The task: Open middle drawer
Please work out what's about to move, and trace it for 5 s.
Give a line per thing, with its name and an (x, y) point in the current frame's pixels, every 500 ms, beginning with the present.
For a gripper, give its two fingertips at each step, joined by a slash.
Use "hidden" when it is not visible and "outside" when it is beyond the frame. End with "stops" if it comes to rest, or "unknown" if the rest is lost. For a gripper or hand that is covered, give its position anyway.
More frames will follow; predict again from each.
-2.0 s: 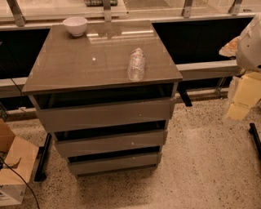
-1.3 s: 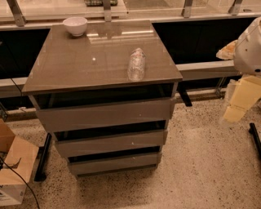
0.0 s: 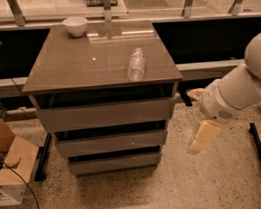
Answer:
robot gripper: (188, 93)/(191, 152) (180, 101)/(179, 156) (171, 109)/(168, 161) (163, 116)/(157, 164) (156, 122)/(148, 166) (151, 128)/(143, 167) (149, 130)/(142, 167) (149, 129)/(139, 165) (148, 128)/(137, 162) (147, 127)/(135, 158) (146, 125)/(133, 154)

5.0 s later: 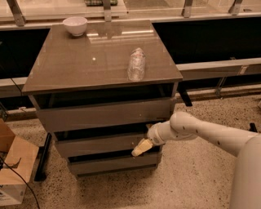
grey drawer: (111, 142) (111, 142) (111, 142) (111, 143) (111, 145) (111, 147) (112, 147) (112, 147) (112, 147) (112, 149) (112, 152)
robot gripper: (146, 125)/(133, 154) (146, 126)/(134, 151) (147, 127)/(134, 151) (144, 134)/(136, 145) (141, 138)/(137, 147) (141, 136)/(134, 152) (145, 131)/(133, 155) (146, 131)/(135, 156) (149, 133)/(140, 159) (148, 146)/(143, 160) (149, 153)/(146, 164)

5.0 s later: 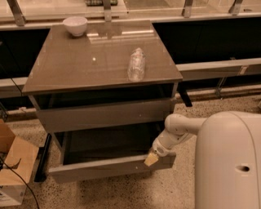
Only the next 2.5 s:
grey drawer: (112, 152) (112, 153) (112, 153) (112, 153) (112, 153) (113, 157)
robot gripper: (149, 153)/(146, 164) (150, 152)/(146, 168) (151, 146)/(144, 172) (152, 148)/(146, 176) (153, 149)/(148, 181) (151, 161)/(150, 177)

